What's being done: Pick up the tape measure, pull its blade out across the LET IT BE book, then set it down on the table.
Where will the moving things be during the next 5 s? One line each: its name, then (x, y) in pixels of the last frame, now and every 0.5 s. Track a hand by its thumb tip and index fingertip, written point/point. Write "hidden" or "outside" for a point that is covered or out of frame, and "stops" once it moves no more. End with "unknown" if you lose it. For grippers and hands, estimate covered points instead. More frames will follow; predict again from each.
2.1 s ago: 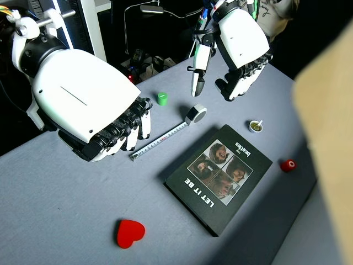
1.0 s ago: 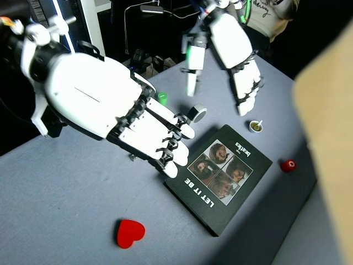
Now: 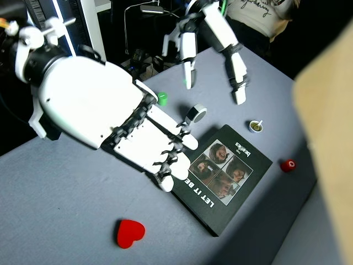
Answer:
silver tape measure: (174, 130) (174, 130) (174, 130) (174, 130) (174, 130) (174, 130) (174, 130) (174, 130) (174, 130) (169, 130) (187, 136)
left robot hand: (157, 103)/(195, 146) (156, 105)/(194, 149) (158, 100)/(198, 145) (158, 99)/(200, 145) (159, 99)/(200, 145) (159, 99)/(200, 145) (159, 99)/(201, 145) (159, 99)/(200, 145) (159, 99)/(200, 145) (159, 99)/(200, 145) (165, 107)/(199, 142)
right robot hand: (189, 88)/(237, 102) (184, 93)/(222, 113) (186, 95)/(219, 115) (185, 98)/(216, 116) (185, 100)/(215, 118) (184, 101)/(214, 119) (185, 103)/(214, 120) (188, 105)/(215, 123) (191, 108)/(202, 120) (185, 109)/(195, 119) (204, 106)/(216, 120)

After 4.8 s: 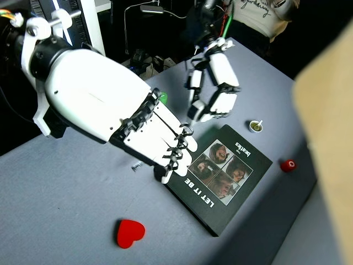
silver tape measure: (175, 133) (206, 140) (238, 141) (236, 145) (243, 140) (241, 141) (242, 142) stops
left robot hand: (157, 107)/(194, 149) (176, 107)/(207, 132) (178, 124)/(205, 147) (200, 135)/(223, 151) (211, 146)/(233, 166) (227, 148)/(249, 164) (234, 147)/(256, 162) (234, 151)/(257, 165) (234, 153)/(257, 167) (235, 155)/(258, 169) (235, 156)/(259, 170)
right robot hand: (191, 107)/(202, 118) (223, 106)/(236, 122) (250, 109)/(265, 122) (247, 112)/(261, 126) (254, 109)/(270, 123) (252, 110)/(269, 123) (253, 110)/(270, 124) stops

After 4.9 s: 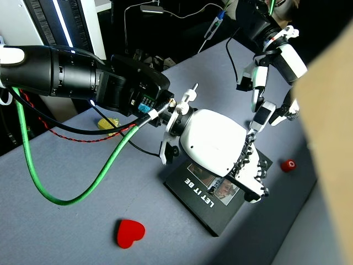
left robot hand: (236, 156)/(259, 170) (235, 157)/(258, 172) (235, 159)/(257, 174) (234, 159)/(256, 174) (233, 160)/(255, 175) (232, 160)/(252, 172) (230, 160)/(249, 167) (222, 168)/(239, 179) (212, 181)/(230, 197) (217, 180)/(237, 196) (225, 168)/(249, 184)

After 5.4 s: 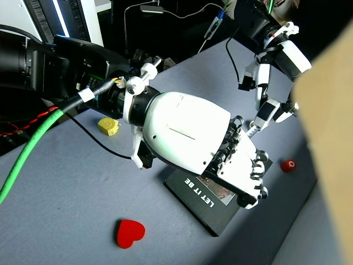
left robot hand: (233, 151)/(259, 167) (228, 151)/(251, 166) (230, 149)/(253, 163) (231, 150)/(254, 164) (230, 153)/(253, 167) (229, 154)/(252, 168) (229, 154)/(252, 169) (230, 155)/(250, 165) (229, 156)/(247, 164) (224, 163)/(241, 173) (216, 174)/(232, 188)

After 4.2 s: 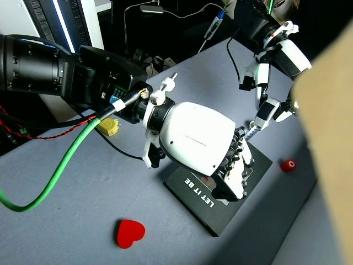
silver tape measure: (243, 139) (241, 141) (240, 144) (238, 146) (232, 154) (228, 162) (224, 170) (222, 167) (232, 165) (243, 162) (250, 161)
left robot hand: (228, 157)/(246, 165) (220, 167)/(237, 179) (213, 178)/(228, 194) (205, 188)/(219, 209) (195, 205)/(210, 231) (188, 217)/(208, 247) (182, 226)/(211, 258) (187, 197)/(234, 257) (182, 164)/(230, 217) (177, 130)/(226, 176) (173, 103)/(223, 144)
right robot hand: (258, 108)/(276, 120) (257, 108)/(275, 120) (256, 108)/(274, 119) (255, 108)/(274, 119) (255, 108)/(273, 119) (255, 108)/(273, 119) (256, 108)/(274, 119) (258, 108)/(276, 119) (264, 110)/(280, 121) (270, 112)/(285, 124) (274, 113)/(288, 126)

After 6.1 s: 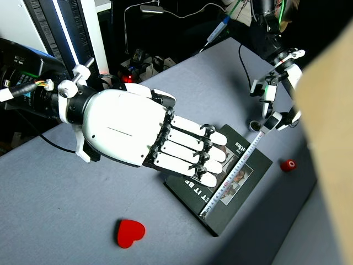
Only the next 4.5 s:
silver tape measure: (243, 161) (236, 160) (221, 162) (210, 153) (198, 143) (192, 139) (195, 143) stops
left robot hand: (174, 102)/(225, 141) (174, 102)/(226, 136) (172, 101)/(227, 128) (174, 100)/(229, 130) (176, 99)/(231, 132) (177, 99)/(231, 134) (177, 99)/(230, 134) (177, 99)/(230, 133) (174, 112)/(204, 137) (167, 122)/(185, 138)
right robot hand: (265, 116)/(279, 128) (261, 116)/(275, 127) (259, 110)/(274, 124) (245, 106)/(258, 119) (231, 102)/(242, 114) (223, 101)/(236, 113) (224, 103)/(245, 118) (229, 104)/(262, 120) (240, 112)/(266, 126) (213, 112)/(238, 116)

